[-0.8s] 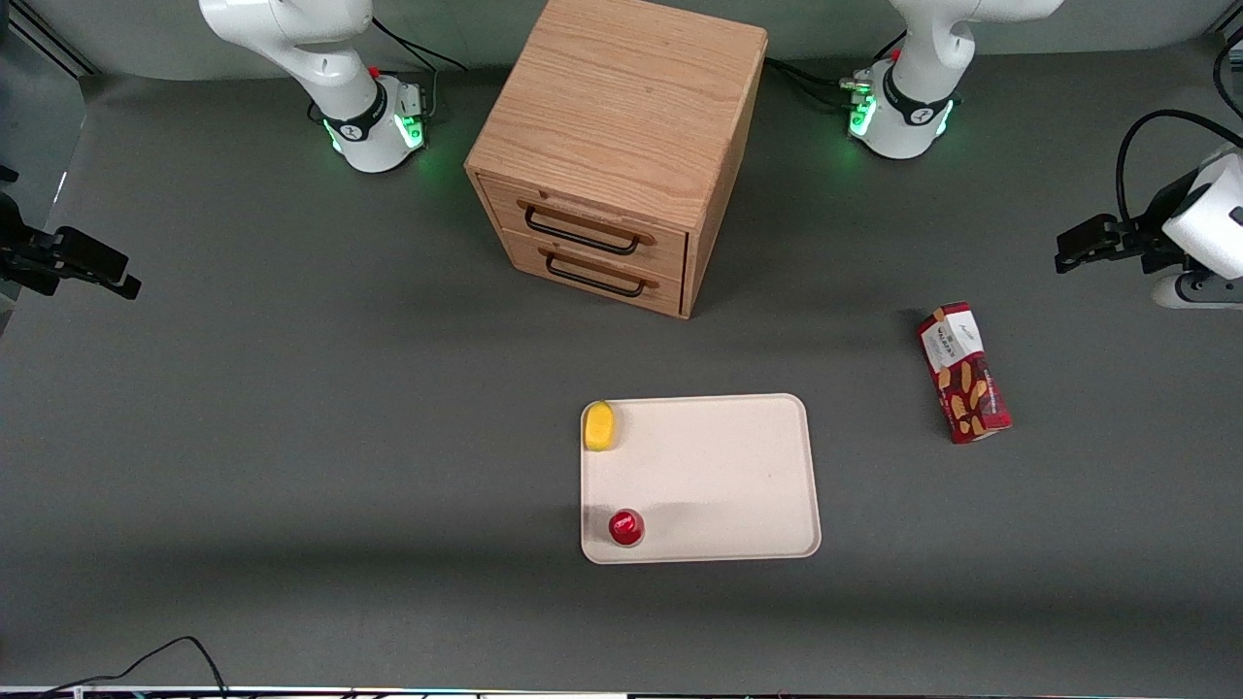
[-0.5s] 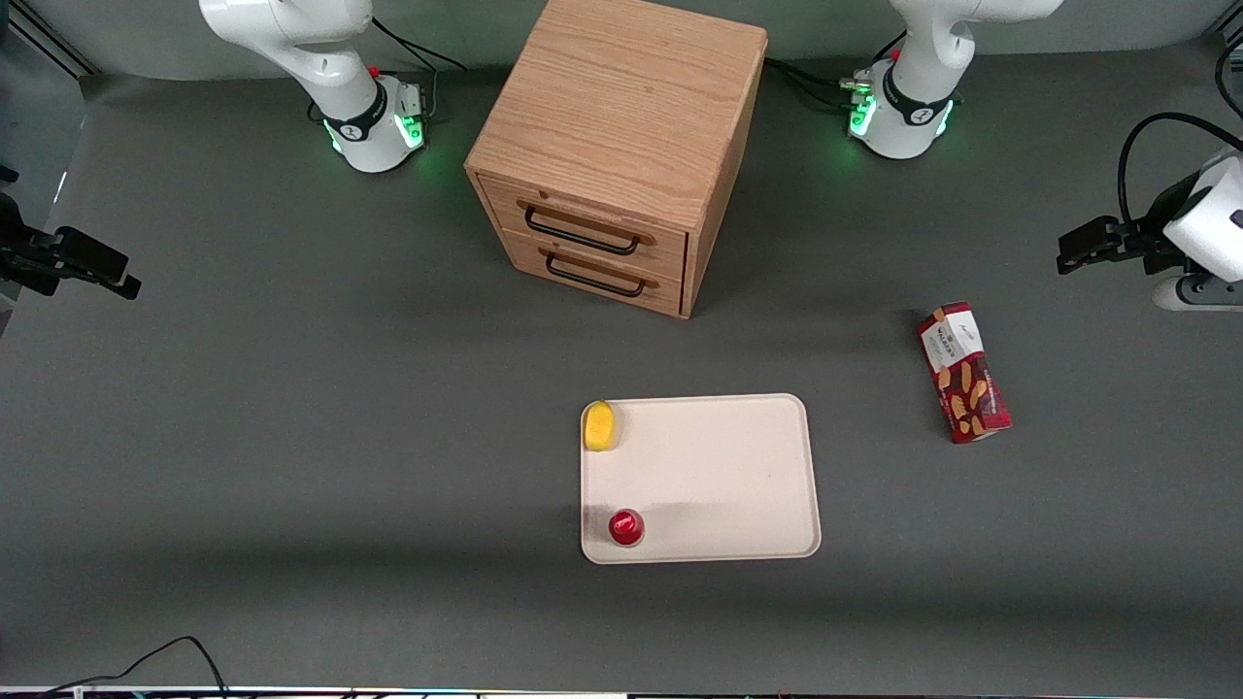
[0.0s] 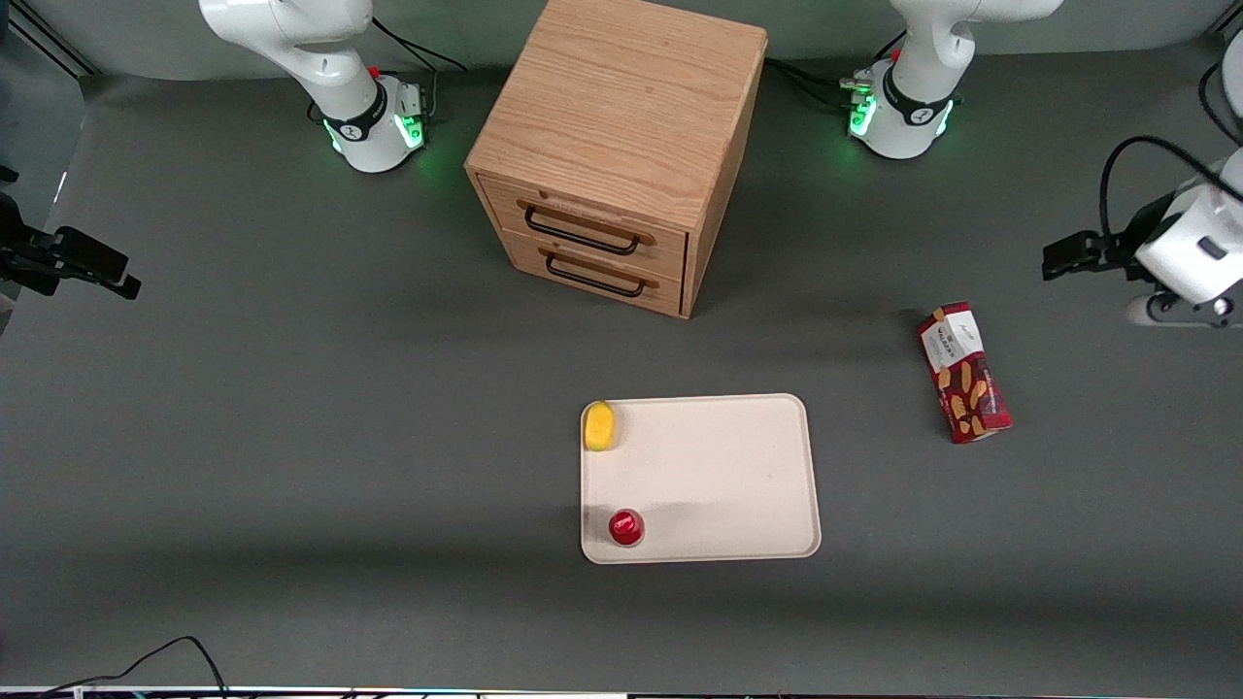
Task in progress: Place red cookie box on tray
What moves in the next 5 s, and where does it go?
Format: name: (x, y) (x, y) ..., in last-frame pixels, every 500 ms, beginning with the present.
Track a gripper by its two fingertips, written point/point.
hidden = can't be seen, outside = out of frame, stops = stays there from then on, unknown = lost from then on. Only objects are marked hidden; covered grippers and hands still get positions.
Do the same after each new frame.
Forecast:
red cookie box: (963, 373) (963, 373) (963, 373) (963, 373) (962, 361) (895, 382) (822, 407) (777, 437) (756, 450) stops
gripper: (1046, 275)/(1124, 274) (991, 336)/(1055, 335) (958, 367)/(1014, 363) (951, 386)/(976, 384) (959, 376)/(966, 376) (982, 320)/(990, 320) (830, 402)/(836, 400) (782, 458)/(787, 456) (754, 462)/(760, 460) (747, 467)/(776, 452) (767, 416)/(825, 392)

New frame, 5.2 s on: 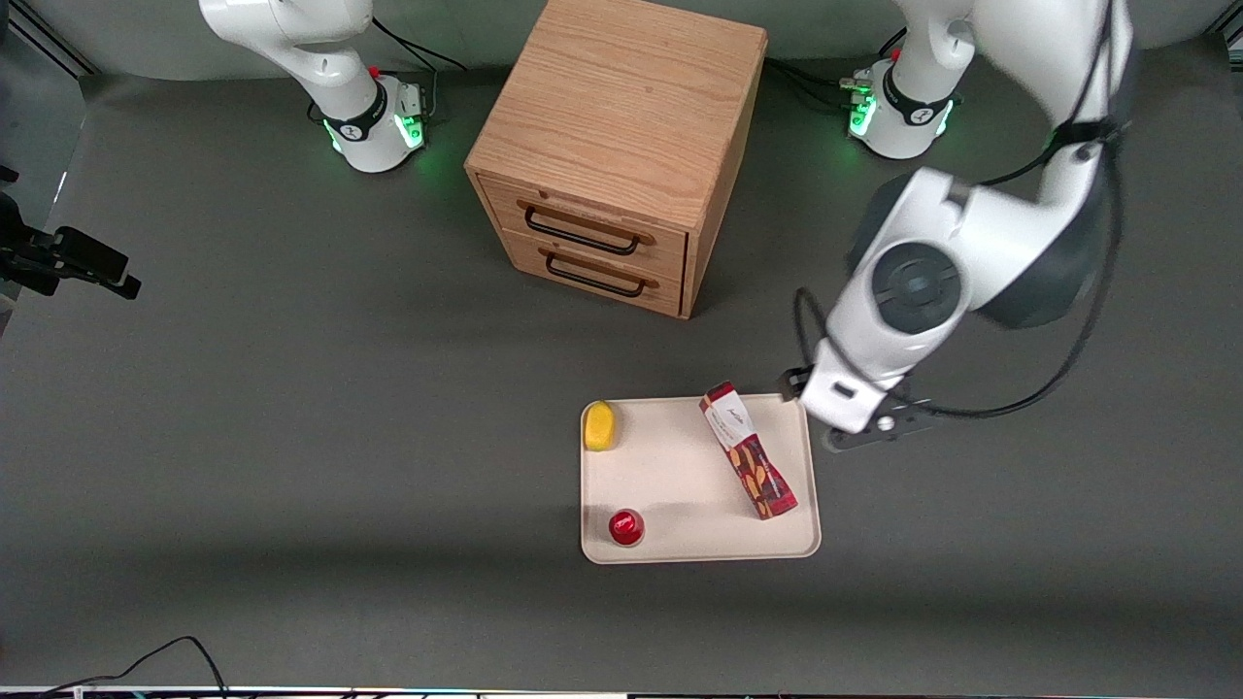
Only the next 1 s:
gripper: (809, 391)/(875, 374) (1004, 300)/(1080, 299) (1089, 230)/(1174, 233)

